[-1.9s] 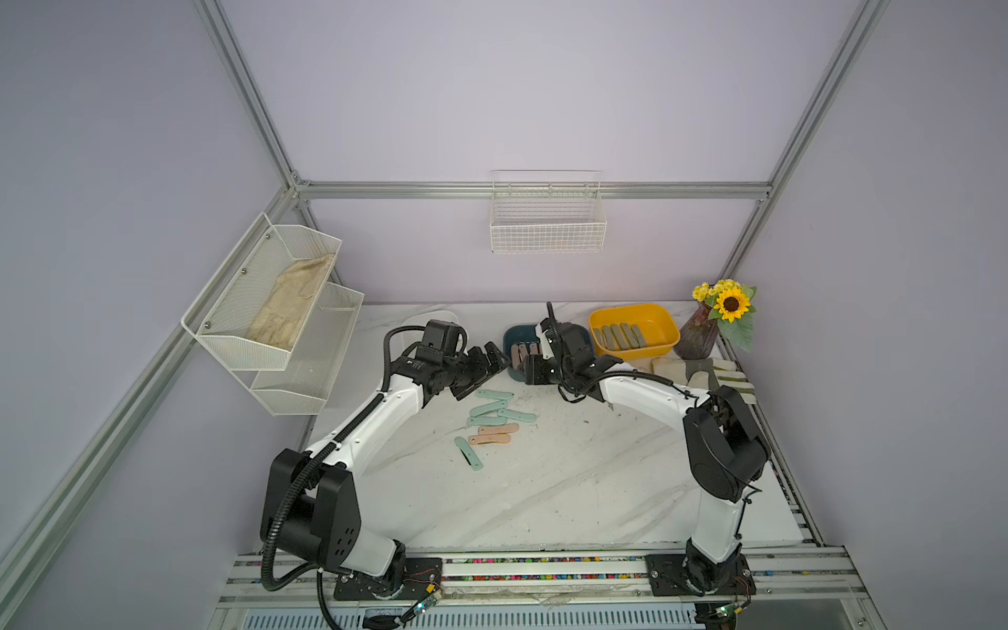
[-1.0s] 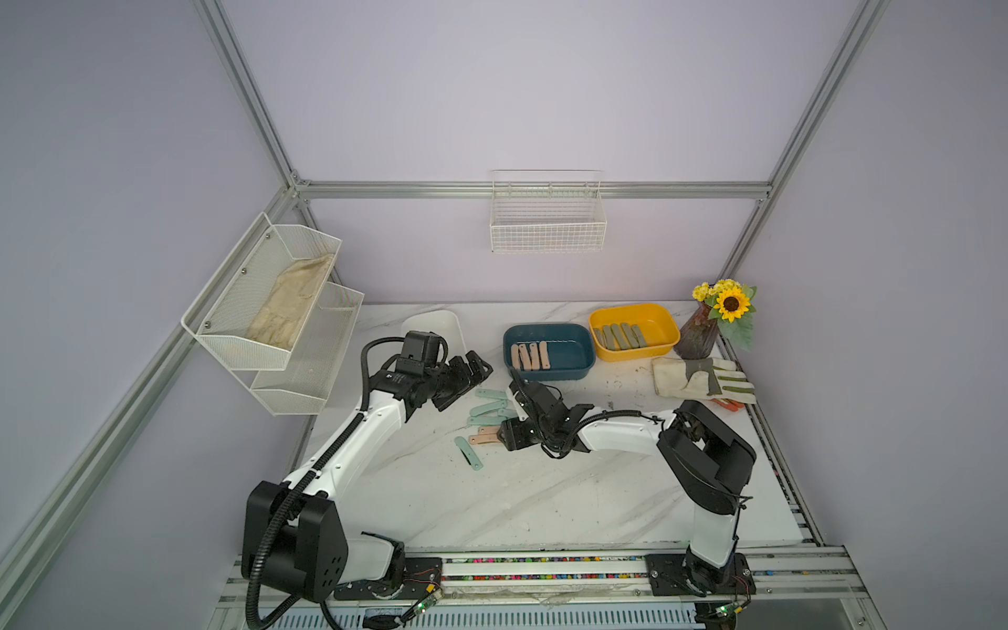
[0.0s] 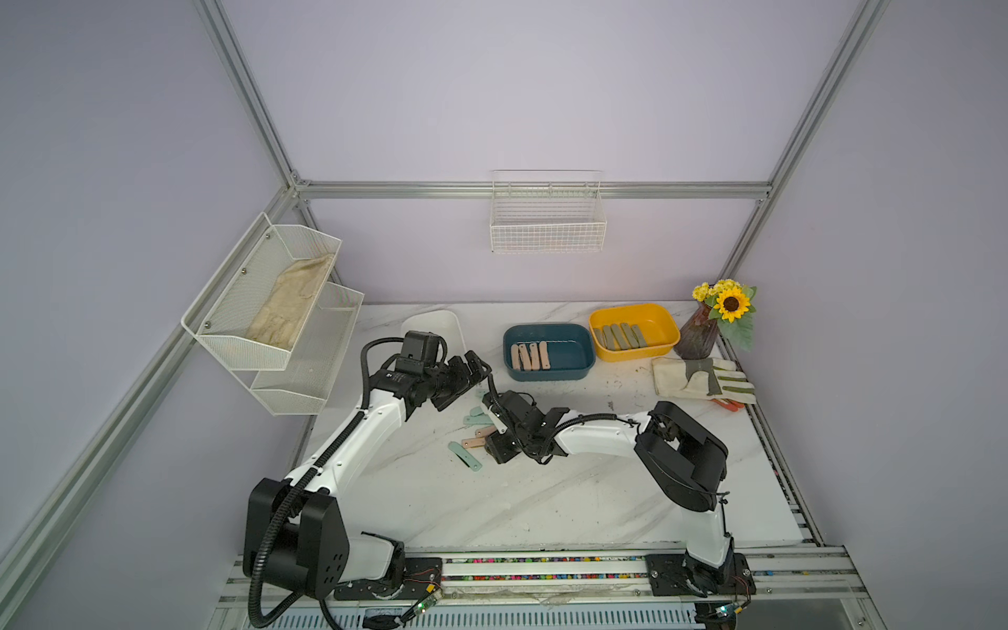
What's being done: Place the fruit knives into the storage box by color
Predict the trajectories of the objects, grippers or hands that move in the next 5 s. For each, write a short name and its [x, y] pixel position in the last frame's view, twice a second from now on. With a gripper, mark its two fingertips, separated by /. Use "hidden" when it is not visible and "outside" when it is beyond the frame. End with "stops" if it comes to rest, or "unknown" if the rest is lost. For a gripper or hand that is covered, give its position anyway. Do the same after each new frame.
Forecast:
pink fruit knife: [482, 441] [481, 441] [480, 440] [480, 439] [479, 438] [480, 438] [480, 438] [479, 439] [489, 447] [512, 458] [526, 450]
robot's right gripper: [485, 450]/[500, 440] [486, 447]/[500, 434] [483, 446]/[497, 432] [483, 445]/[500, 427] [477, 448]/[488, 433] [493, 451]/[500, 443] [495, 455]/[505, 444] [479, 449]/[488, 440] [488, 455]/[492, 449] [517, 470]/[522, 465] [520, 452]/[524, 449]

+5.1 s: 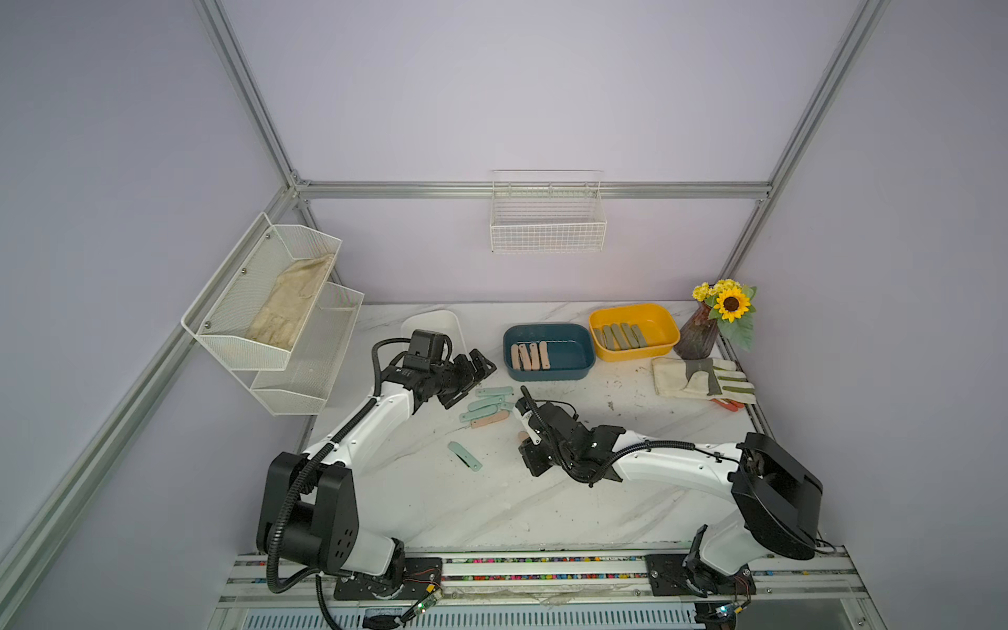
pink fruit knife: [529, 449] [534, 446] [537, 443] [534, 443] hidden hidden hidden [539, 439] [549, 395] [556, 361] [556, 355]
robot's left gripper: [469, 391]/[496, 368] [469, 391]/[496, 368] [469, 391]/[496, 368] [469, 391]/[496, 368] [469, 392]/[496, 369] [469, 392]/[496, 369] [470, 391]/[497, 368] [473, 391]/[500, 368] [487, 382]/[514, 360] [492, 374]/[519, 353] [499, 372]/[525, 351]
robot's right gripper: [520, 450]/[525, 447] [523, 447]/[540, 437] [538, 444]/[556, 434] [527, 452]/[540, 444] [527, 448]/[539, 443] [532, 450]/[543, 446] [532, 452]/[540, 449] [536, 456]/[543, 454] [547, 412]/[554, 411] [552, 352]/[559, 352] [552, 342]/[558, 343]

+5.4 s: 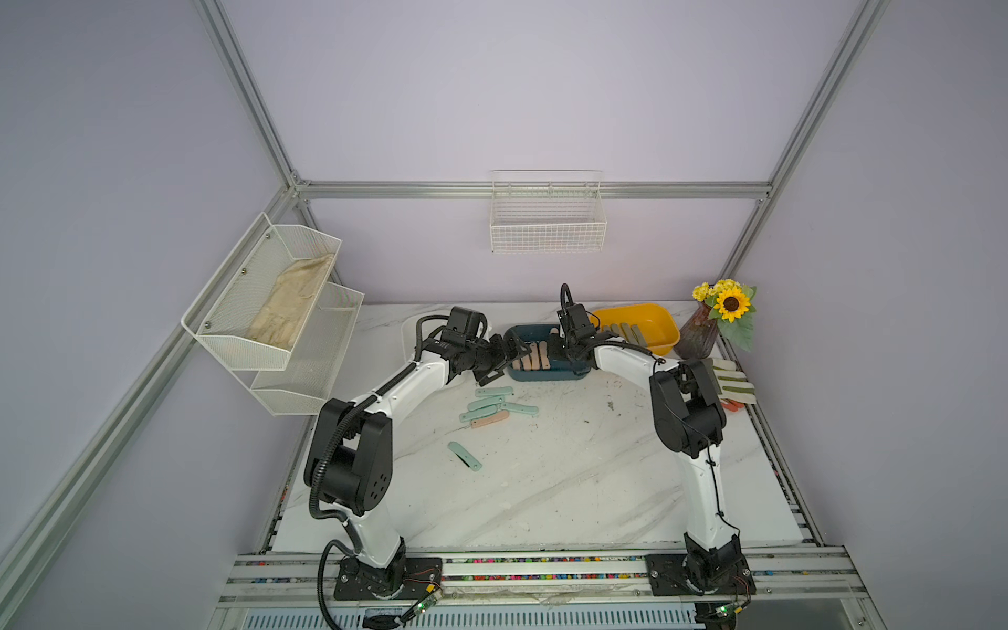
robot's left gripper: [505, 371]/[531, 350] [506, 372]/[532, 351] [505, 371]/[532, 350] [493, 374]/[520, 353] [466, 386]/[493, 363] stops
robot's right gripper: [551, 346]/[557, 347] [552, 351]/[558, 351] [548, 341]/[560, 343] [526, 356]/[541, 356] [492, 416]/[510, 413] [488, 421]/[509, 417] [482, 410]/[503, 406] [475, 411]/[490, 407] [486, 426]/[499, 421] [486, 434]/[499, 428] [480, 437]/[494, 427]

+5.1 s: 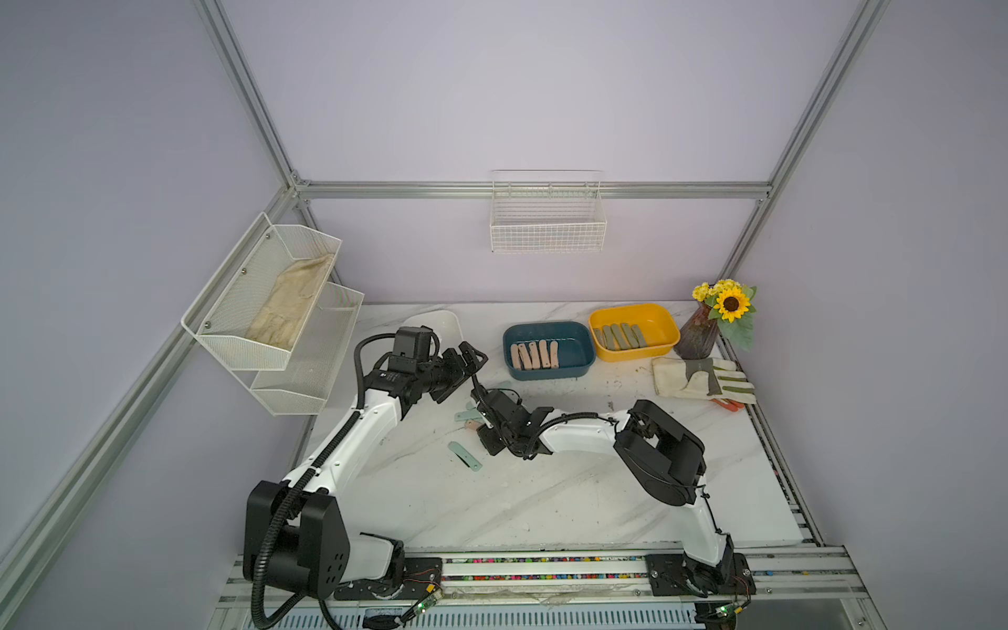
pink fruit knife: [485, 428] [498, 435] [507, 439] [509, 441] [517, 446] [525, 414] [554, 347] [570, 344] [568, 352] stops
robot's left gripper: [461, 382]/[487, 358] [461, 382]/[487, 358] [461, 382]/[487, 358] [461, 382]/[487, 358] [461, 382]/[488, 358] [463, 383]/[489, 359] [485, 373]/[512, 351] [500, 365]/[527, 345] stops
robot's right gripper: [480, 437]/[492, 428] [497, 444]/[504, 439] [505, 451]/[515, 444] [508, 448]/[514, 443] [514, 452]/[521, 448] [521, 422]/[528, 420] [551, 338]/[558, 338] [564, 336]/[570, 336] stops

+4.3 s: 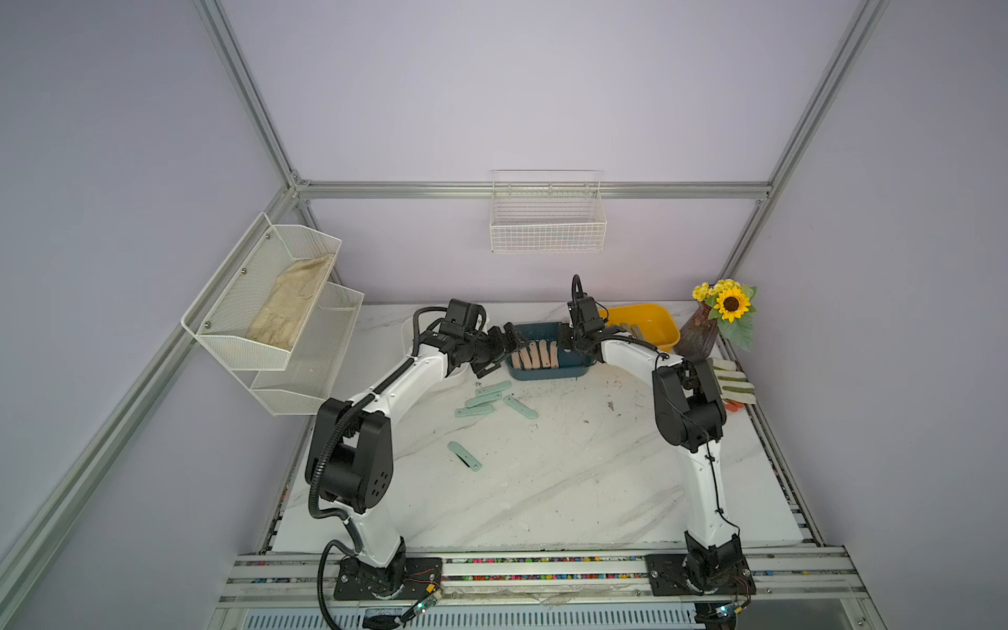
robot's left gripper: [502, 363]/[529, 342] [502, 363]/[529, 342] [503, 364]/[531, 344] [479, 376]/[511, 358] [425, 373]/[460, 359] [425, 380]/[461, 369] [438, 390]/[472, 374] [455, 392]/[488, 376] [449, 360]/[479, 343] [435, 341]/[466, 325] [429, 364]/[462, 351]
robot's right gripper: [562, 334]/[569, 335] [563, 335]/[570, 336] [559, 344]/[569, 345] [558, 331]/[571, 333] [546, 363]/[562, 364] [534, 382]/[551, 384] [530, 385]/[548, 384] [530, 391]/[549, 389] [530, 393]/[549, 392] [528, 397]/[546, 395] [535, 404]/[553, 402]

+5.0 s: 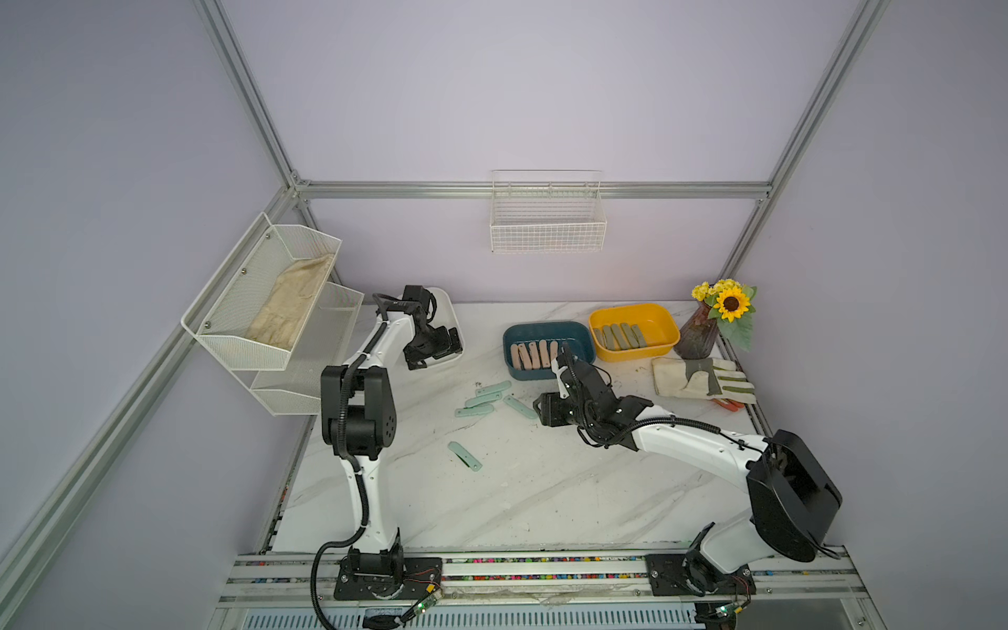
white storage box: [428, 328] [427, 331] [426, 331] [425, 331] [425, 332] [422, 329] [426, 337] [511, 356] [590, 381] [630, 406] [623, 420]
robot's left gripper: [429, 364]/[462, 351] [430, 360]/[464, 348] [437, 346]/[468, 336] [451, 343]/[468, 338] [459, 341]/[466, 339] [459, 334]/[461, 334] [455, 336]/[457, 335] [522, 363]/[524, 363] [590, 438]/[592, 440] [600, 441]/[600, 444] [595, 445]/[594, 448]
robot's right gripper: [535, 404]/[553, 402] [536, 405]/[554, 403] [537, 406]/[555, 404] [540, 405]/[558, 403] [544, 403]/[561, 401] [545, 400]/[563, 399] [558, 369]/[574, 370] [611, 338]/[631, 347] [663, 323]/[681, 339] [660, 326]/[678, 343] [659, 330]/[676, 346]

